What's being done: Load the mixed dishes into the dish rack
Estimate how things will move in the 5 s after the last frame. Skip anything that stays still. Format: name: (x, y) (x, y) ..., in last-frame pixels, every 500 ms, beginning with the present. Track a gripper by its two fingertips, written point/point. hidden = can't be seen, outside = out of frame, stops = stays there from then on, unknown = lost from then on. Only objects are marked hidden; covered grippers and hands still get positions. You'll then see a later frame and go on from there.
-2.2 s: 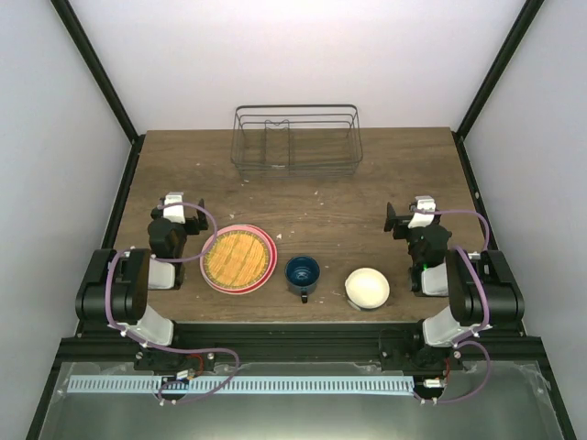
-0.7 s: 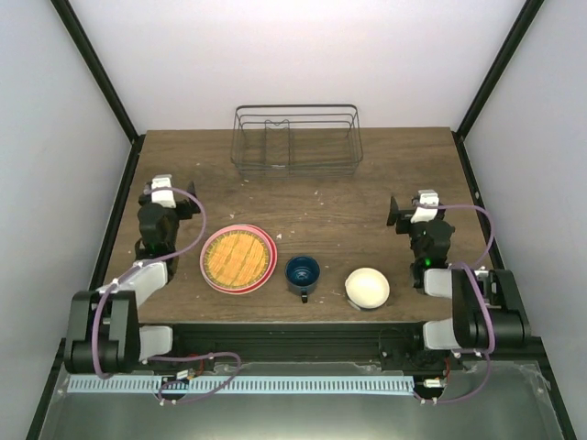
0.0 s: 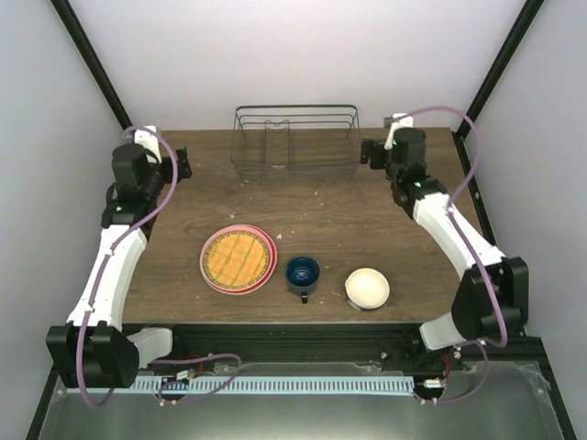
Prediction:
black wire dish rack: (296, 142) (296, 142) (296, 142) (296, 142) (296, 142) (296, 142) (297, 142) (298, 144) (300, 147) (304, 155) (307, 170)
robot's left gripper: (148, 150)/(185, 147) (153, 163)/(189, 158) (159, 174)/(195, 169) (164, 178)/(198, 173) (167, 182)/(201, 176) (168, 181)/(202, 176) (170, 183)/(204, 178) stops
robot's right gripper: (365, 138)/(402, 137) (325, 124)/(357, 123) (286, 131)/(315, 129) (281, 145)/(309, 143) (279, 150)/(307, 147) (283, 157)/(310, 154) (312, 152)/(340, 153) (318, 158)/(346, 158) (320, 168)/(348, 167) (323, 181)/(351, 178) (323, 201)/(351, 194)

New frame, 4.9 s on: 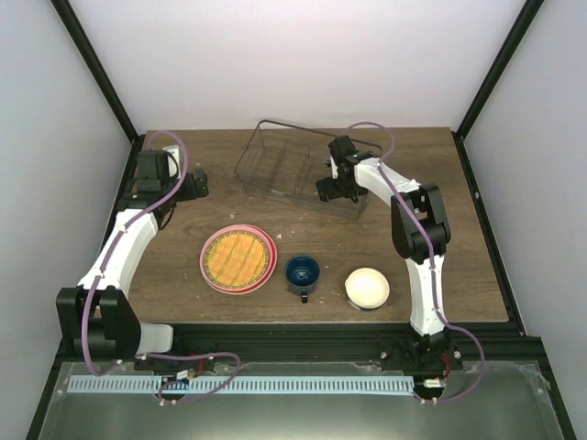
black wire dish rack: (307, 170) (308, 172) (308, 173) (308, 173) (308, 173) (309, 173) (310, 173) (312, 179) stops
robot's left gripper: (174, 182)/(207, 177) (184, 172)/(215, 168) (208, 158)/(237, 157) (219, 161)/(247, 161) (227, 170)/(254, 170) (232, 175)/(258, 176) (233, 178)/(259, 179) (236, 190)/(262, 192) (241, 200)/(268, 202) (242, 203)/(269, 205) (229, 199)/(259, 200)
robot's right gripper: (322, 198)/(351, 192) (325, 197)/(354, 190) (324, 164)/(355, 158) (349, 150)/(383, 149) (362, 168)/(395, 170) (363, 181)/(394, 183) (364, 180)/(395, 180) (368, 165)/(399, 165) (367, 162)/(398, 161) (366, 156)/(396, 152) (360, 164)/(390, 161)

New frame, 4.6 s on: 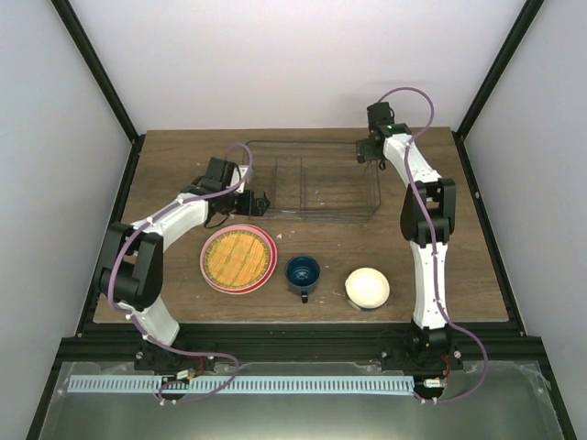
teal and white bowl: (367, 289) (367, 289) (367, 289) (367, 289) (367, 289) (367, 289) (367, 289) (368, 286) (366, 270) (348, 225) (317, 169)
robot's left gripper: (242, 203)/(269, 205) (224, 197)/(255, 198) (197, 206)/(232, 203) (199, 225)/(233, 221) (213, 217)/(246, 215) (215, 209)/(248, 209) (217, 206)/(249, 206) (217, 206)/(249, 206) (217, 207)/(249, 207) (221, 205)/(252, 203) (230, 184)/(250, 173)
robot's right gripper: (366, 155)/(396, 151) (355, 159)/(386, 155) (349, 145)/(383, 141) (332, 180)/(365, 177) (323, 231)/(353, 232) (334, 264)/(363, 266) (338, 284)/(365, 285) (342, 287)/(351, 287) (347, 281)/(349, 281) (325, 228)/(327, 228) (299, 161)/(300, 161)

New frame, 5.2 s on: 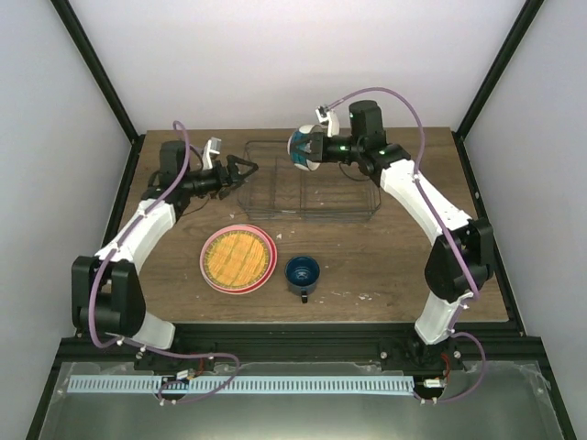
teal and white bowl: (305, 148) (296, 148) (294, 154) (293, 150) (292, 143) (297, 147) (317, 116) (332, 162) (335, 212) (337, 244) (334, 246)
robot's left gripper: (245, 180)/(257, 167) (258, 166)/(251, 149) (269, 152)/(256, 136) (275, 160)/(263, 143) (281, 164)/(266, 143) (277, 155)/(258, 134) (251, 146)/(240, 128) (232, 149)/(249, 136) (213, 165)/(239, 156) (213, 167)/(239, 159) (213, 171)/(239, 162)
robot's right gripper: (292, 147)/(293, 147) (293, 146)/(293, 146) (295, 148)/(294, 148) (293, 144)/(293, 145) (292, 138)/(292, 138) (298, 142)/(297, 142) (309, 122)/(310, 121) (316, 168)/(318, 168) (309, 218)/(311, 218) (316, 248)/(318, 248) (313, 253)/(319, 252)

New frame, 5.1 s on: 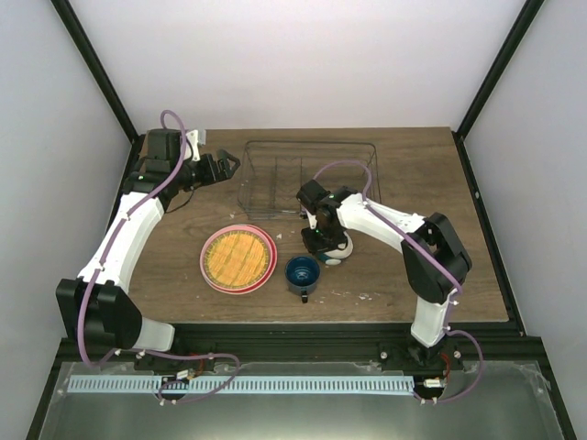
teal and white bowl: (333, 247) (328, 247) (326, 247) (326, 247) (326, 247) (326, 247) (326, 247) (326, 247) (327, 253) (331, 249) (328, 214)
robot's left gripper: (213, 171)/(239, 162) (213, 177)/(239, 169) (222, 197)/(250, 193) (250, 216)/(278, 219) (282, 223)/(308, 231) (293, 237)/(317, 247) (301, 238)/(323, 250) (305, 241)/(318, 249) (312, 245)/(313, 245) (316, 242)/(317, 243) (315, 205)/(316, 206)
robot's right gripper: (313, 253)/(318, 251) (303, 253)/(319, 248) (312, 213)/(334, 209) (359, 167)/(382, 168) (373, 164)/(396, 165) (379, 169)/(403, 170) (381, 175)/(404, 177) (382, 176)/(406, 177) (381, 175)/(406, 176) (379, 176)/(407, 177) (364, 163)/(395, 167)

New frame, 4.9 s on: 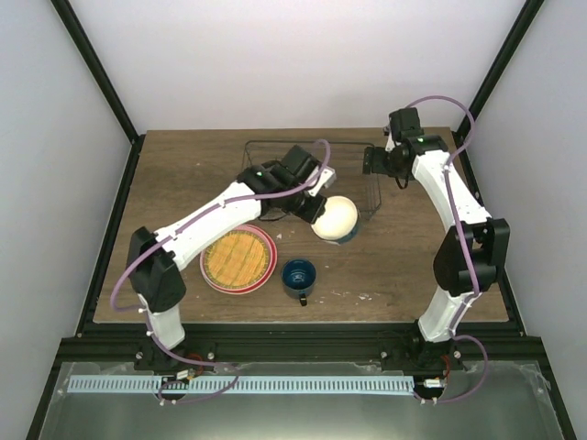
teal and white bowl: (336, 220) (284, 181) (292, 178) (294, 176) (296, 175) (297, 174) (296, 173) (303, 165) (337, 168) (352, 174) (346, 172)
robot's left gripper: (320, 210)/(321, 211) (266, 178)/(268, 178) (276, 175)/(277, 175) (277, 172)/(278, 172) (280, 171)/(281, 171) (280, 170)/(282, 170) (279, 170)/(287, 171) (253, 167)/(283, 172) (216, 146)/(250, 149) (215, 159)/(249, 162) (216, 160)/(249, 162)
robot's right gripper: (366, 166)/(397, 170) (338, 149)/(361, 154) (311, 159)/(327, 162) (304, 171)/(319, 176) (293, 179)/(305, 183) (295, 178)/(304, 182) (295, 179)/(305, 182) (300, 163)/(314, 164) (330, 159)/(351, 156) (347, 175)/(366, 166) (353, 175)/(368, 163)

